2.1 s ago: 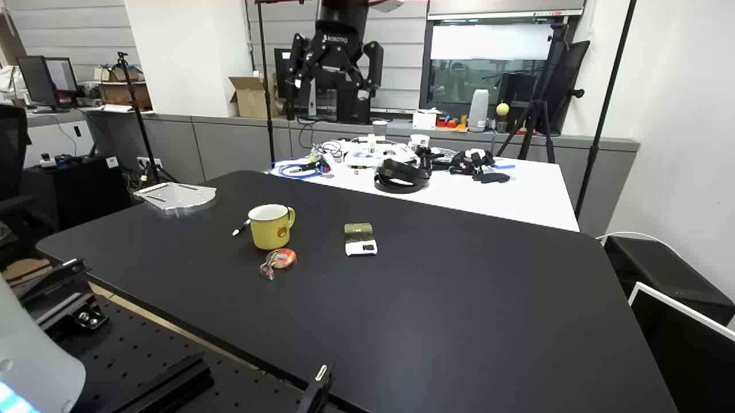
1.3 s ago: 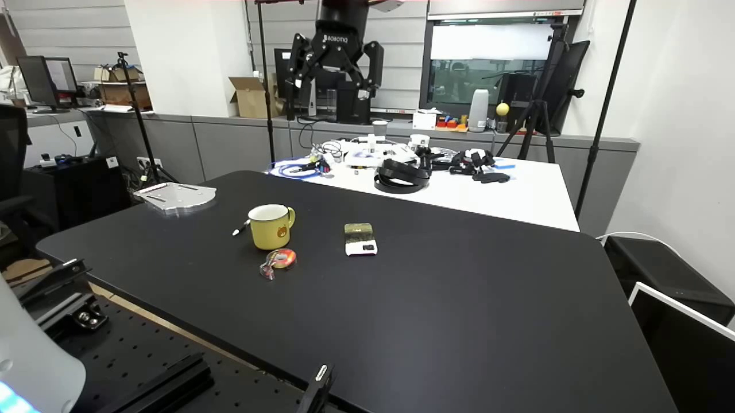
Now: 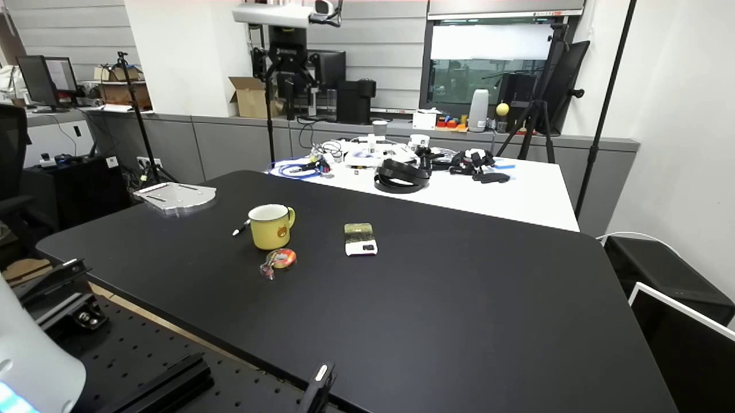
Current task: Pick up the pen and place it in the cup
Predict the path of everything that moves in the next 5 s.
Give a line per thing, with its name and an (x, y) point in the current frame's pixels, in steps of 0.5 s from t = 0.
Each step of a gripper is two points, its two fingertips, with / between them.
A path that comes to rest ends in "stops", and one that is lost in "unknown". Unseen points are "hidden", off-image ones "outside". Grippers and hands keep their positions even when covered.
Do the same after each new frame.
gripper: (311, 104)/(275, 100) (259, 112)/(223, 109) (249, 127)/(214, 122) (249, 130)/(215, 125) (251, 131)/(216, 127) (255, 158)/(222, 156) (245, 190)/(214, 186) (246, 206)/(216, 202) (251, 217)/(222, 213) stops

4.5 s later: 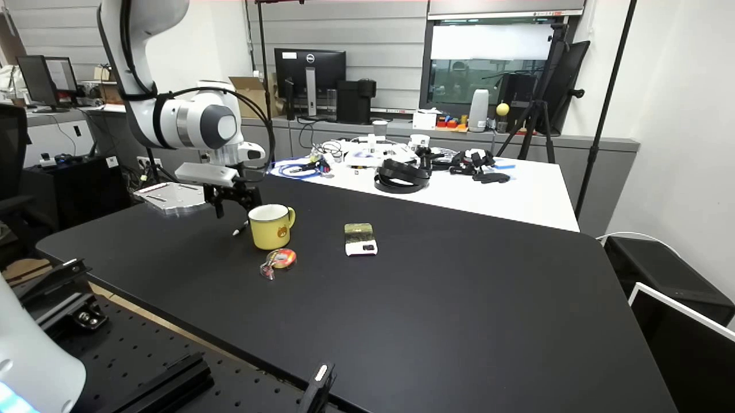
black and white pen: (245, 225) (245, 225) (245, 225) (243, 225) (237, 225) (236, 223) (248, 211) (259, 193) (260, 178) (256, 168) (253, 162)
gripper: (251, 221)/(223, 216) (248, 217)/(220, 213) (245, 221)/(216, 217) (244, 227)/(216, 223) (240, 228)/(224, 225) (237, 227)/(231, 226) (253, 214)/(247, 213) (262, 196)/(256, 195) (264, 182)/(258, 180) (257, 172)/(252, 170) (250, 165)/(244, 163)

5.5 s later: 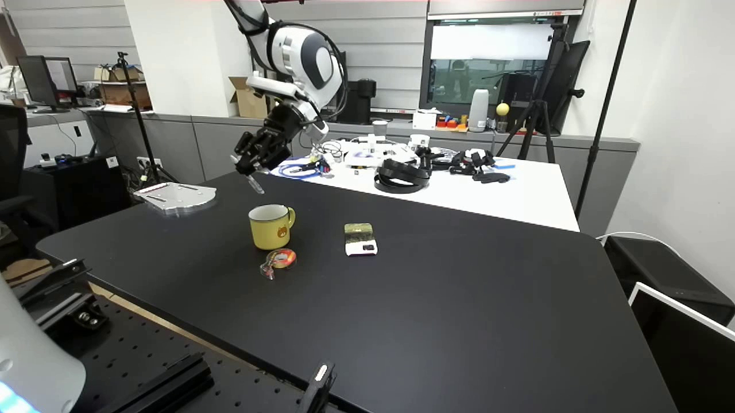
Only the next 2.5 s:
black and white pen: (247, 174) (246, 190) (249, 203) (258, 214) (265, 223) (268, 226)
gripper: (244, 176)/(238, 174) (242, 192)/(237, 189) (243, 205)/(239, 201) (255, 210)/(251, 207) (260, 211)/(248, 203) (270, 192)/(248, 178)

